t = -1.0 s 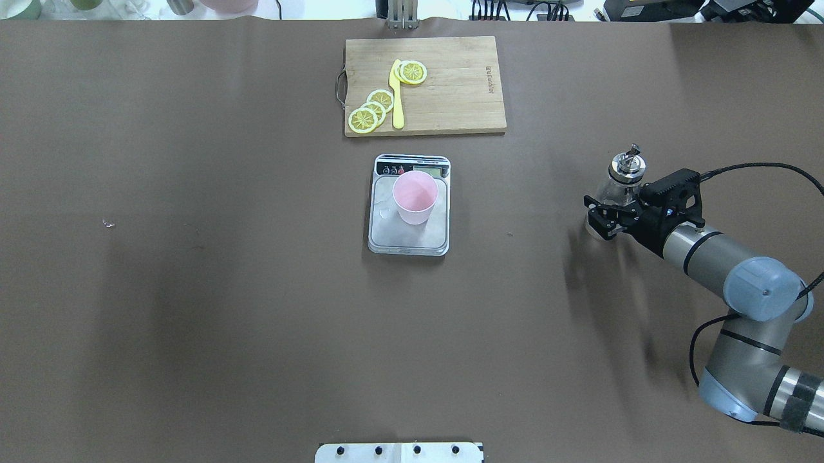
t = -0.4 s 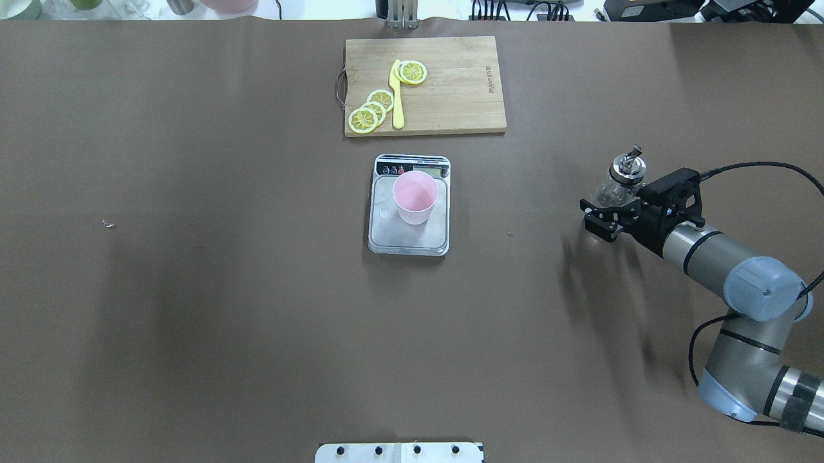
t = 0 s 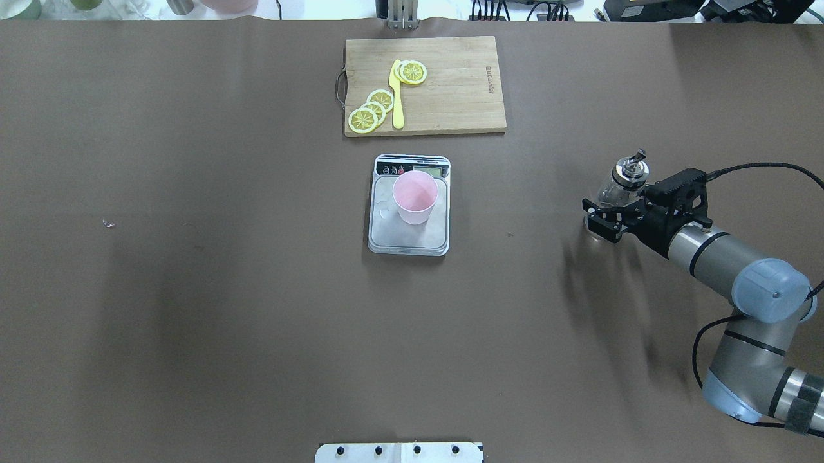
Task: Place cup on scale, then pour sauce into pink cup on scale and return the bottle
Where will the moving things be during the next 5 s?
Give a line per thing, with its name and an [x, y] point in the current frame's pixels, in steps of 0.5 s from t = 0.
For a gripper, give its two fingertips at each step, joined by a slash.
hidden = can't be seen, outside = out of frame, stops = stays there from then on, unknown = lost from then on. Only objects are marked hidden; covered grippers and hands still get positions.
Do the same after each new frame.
robot's right gripper: [584, 202]/[623, 183] [596, 206]/[635, 187] [594, 210]/[634, 194] [594, 216]/[634, 200] [605, 229]/[646, 212] [638, 250]/[679, 231] [687, 252]/[729, 234] [737, 215]/[780, 201] [771, 145]/[813, 141] [813, 115]/outside outside

